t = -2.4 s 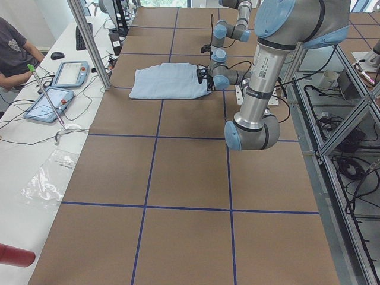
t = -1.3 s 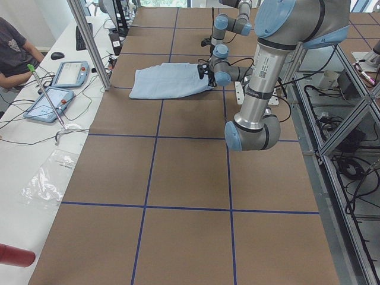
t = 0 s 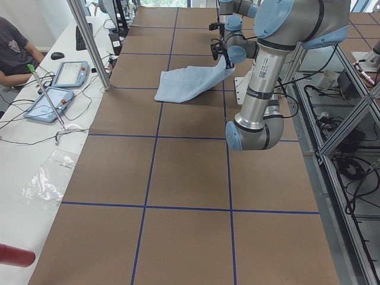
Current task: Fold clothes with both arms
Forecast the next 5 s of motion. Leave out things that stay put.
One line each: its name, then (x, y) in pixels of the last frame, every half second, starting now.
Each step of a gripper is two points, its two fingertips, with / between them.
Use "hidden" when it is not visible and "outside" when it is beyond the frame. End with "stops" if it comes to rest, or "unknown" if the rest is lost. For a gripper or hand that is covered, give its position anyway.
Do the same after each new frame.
light blue garment: (191, 82) (189, 83) (187, 84) (185, 84) (183, 84) stops
robot's left gripper: (227, 69)/(227, 69) (216, 74)/(216, 74) (199, 80)/(199, 80) (188, 84)/(188, 84) (178, 82)/(178, 81) (170, 85)/(170, 85) (166, 88)/(166, 87) (164, 89)/(164, 89) (164, 90)/(164, 90) (161, 91)/(160, 85) (151, 95)/(148, 83)
robot's right gripper: (225, 56)/(225, 56) (212, 59)/(212, 59) (199, 60)/(199, 60) (187, 59)/(187, 59) (178, 61)/(178, 61) (171, 62)/(171, 62) (168, 65)/(168, 65) (167, 68)/(167, 67) (166, 68)/(166, 68) (163, 67)/(166, 66) (161, 68)/(169, 64)

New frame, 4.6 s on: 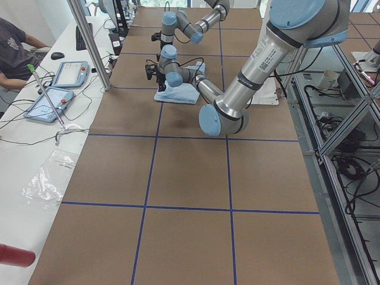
robot's left gripper: (159, 92)/(157, 83) (148, 97)/(145, 85) (139, 110)/(138, 97) (137, 113)/(137, 101) (137, 114)/(137, 102) (137, 116)/(137, 103) (135, 116)/(136, 104) (127, 127)/(132, 113) (119, 156)/(131, 142) (131, 191)/(145, 174) (137, 204)/(149, 186)
robot's right gripper: (161, 67)/(166, 64) (164, 71)/(171, 66) (174, 81)/(178, 75) (172, 89)/(174, 81) (165, 91)/(167, 82) (158, 88)/(159, 79) (149, 76)/(151, 67) (151, 45)/(151, 37) (163, 19)/(161, 13) (174, 6)/(172, 1) (181, 3)/outside

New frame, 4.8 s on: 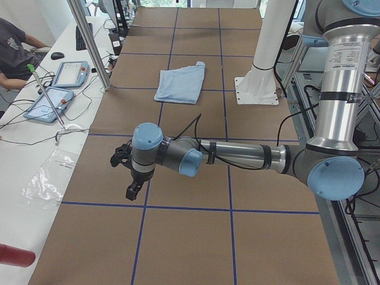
robot's left gripper: (134, 197)/(146, 179) (140, 212)/(151, 192) (147, 214)/(156, 193) (159, 201)/(165, 181) (158, 206)/(164, 186) stops
robot's right gripper: (177, 3)/outside (183, 4)/outside (184, 3)/outside (185, 4)/outside (188, 5)/(188, 0) (191, 4)/outside stops

